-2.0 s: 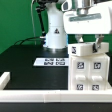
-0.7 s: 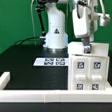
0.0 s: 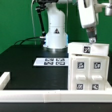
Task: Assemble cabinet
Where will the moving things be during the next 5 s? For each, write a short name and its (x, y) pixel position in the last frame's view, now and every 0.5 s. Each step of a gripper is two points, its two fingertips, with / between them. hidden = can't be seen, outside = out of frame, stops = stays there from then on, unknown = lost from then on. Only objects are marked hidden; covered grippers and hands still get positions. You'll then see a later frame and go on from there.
white cabinet top block: (88, 49) (88, 49) (88, 49) (88, 49) (88, 49) (88, 49) (88, 49) (88, 49) (88, 50) (87, 50) (86, 50)
white cabinet body with doors: (89, 74) (89, 74) (89, 74) (89, 74) (89, 74) (89, 74) (89, 74) (89, 74) (88, 74) (87, 74) (86, 74)
gripper: (94, 41)/(93, 43) (90, 41)/(101, 44) (87, 40)/(108, 41) (82, 42)/(109, 41) (82, 44)/(103, 40) (84, 45)/(99, 40) (84, 47)/(92, 41) (81, 50)/(89, 44) (78, 50)/(88, 45) (77, 49)/(93, 46) (77, 48)/(95, 47)

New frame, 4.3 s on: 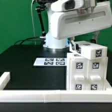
white cabinet top block: (88, 50) (86, 50) (86, 50) (87, 50) (87, 49) (90, 48) (84, 49) (82, 49) stops
white cabinet body with doors: (87, 74) (86, 74) (86, 74) (86, 74) (86, 73) (86, 72) (82, 73) stops
gripper: (77, 49)/(92, 45) (77, 49)/(94, 46) (78, 48)/(95, 47) (83, 47)/(97, 49) (87, 47)/(95, 49) (94, 46)/(94, 50) (94, 43)/(95, 47) (94, 41)/(97, 44) (84, 40)/(104, 41) (80, 41)/(105, 40) (79, 42)/(100, 39)

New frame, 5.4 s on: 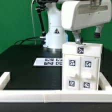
white cabinet top block: (82, 49) (82, 49) (82, 49) (83, 49) (86, 49) (86, 49) (87, 49) (87, 49) (89, 49) (90, 49) (91, 48)
white cabinet body with doors: (81, 73) (81, 73) (81, 73) (81, 73) (83, 72) (84, 72) (85, 72) (85, 72) (85, 72) (86, 72) (86, 71)
gripper: (80, 43)/(95, 38) (81, 48)/(91, 42) (79, 51)/(88, 45) (79, 50)/(89, 46) (77, 49)/(93, 46) (77, 48)/(94, 47) (79, 47)/(95, 48) (80, 47)/(94, 49) (83, 46)/(91, 49) (87, 46)/(90, 49) (91, 45)/(88, 48)

